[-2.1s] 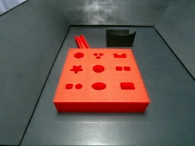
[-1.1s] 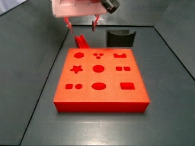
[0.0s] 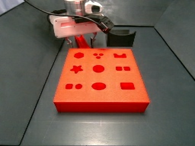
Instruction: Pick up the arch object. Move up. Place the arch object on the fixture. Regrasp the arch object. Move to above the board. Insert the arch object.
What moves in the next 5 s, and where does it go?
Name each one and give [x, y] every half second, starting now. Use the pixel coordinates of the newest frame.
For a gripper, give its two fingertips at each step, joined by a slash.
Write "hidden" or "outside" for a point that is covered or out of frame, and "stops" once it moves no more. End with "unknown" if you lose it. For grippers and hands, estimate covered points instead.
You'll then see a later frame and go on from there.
red arch peg: [83, 45] [82, 45] [81, 45] [81, 41] [81, 34] [81, 23] [80, 10] [85, 3] [95, 2] [104, 1] [113, 1]
gripper: [92, 46]/[74, 50] [87, 47]/[80, 49] [87, 47]/[79, 49] [86, 43]/[78, 45] [86, 36]/[78, 37] [86, 25]/[77, 27] [85, 12]/[75, 13] [89, 5]/[79, 6] [100, 4]/[90, 4] [110, 3]/[100, 3] [119, 4]/[110, 5]

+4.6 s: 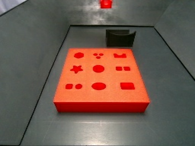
red arch peg: [106, 1] [115, 1] [123, 1] [123, 8] [121, 18] [121, 29] [121, 33] stops
gripper: [111, 3]/[102, 3] [121, 4]/[111, 5] [129, 4]/[119, 5] [129, 4]/[120, 5] [127, 20]/[118, 20] [127, 31]/[118, 31] [127, 31]/[118, 31] [134, 25]/[115, 24] [137, 9]/[117, 8] outside outside

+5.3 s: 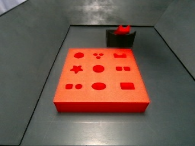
red arch peg: [121, 34] [121, 34] [121, 34] [121, 34] [121, 34] [121, 34] [121, 34] [121, 30] [121, 22] [121, 7] hidden
gripper: outside outside outside outside outside outside [135, 17]/[115, 17] [133, 31]/[113, 31] [126, 24]/[118, 25] [127, 5]/[118, 6] outside

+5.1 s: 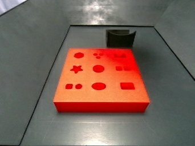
red arch peg: hidden hidden [103, 1] [98, 4] [106, 7] [115, 20] [118, 27] [118, 31] [119, 35] [119, 37] [118, 39]
gripper: outside outside outside outside outside [127, 10]/[112, 10] [125, 25]/[113, 25] [131, 25]/[119, 25] [126, 28]/[114, 29] [125, 34]/[113, 35] [124, 34]/[113, 35]

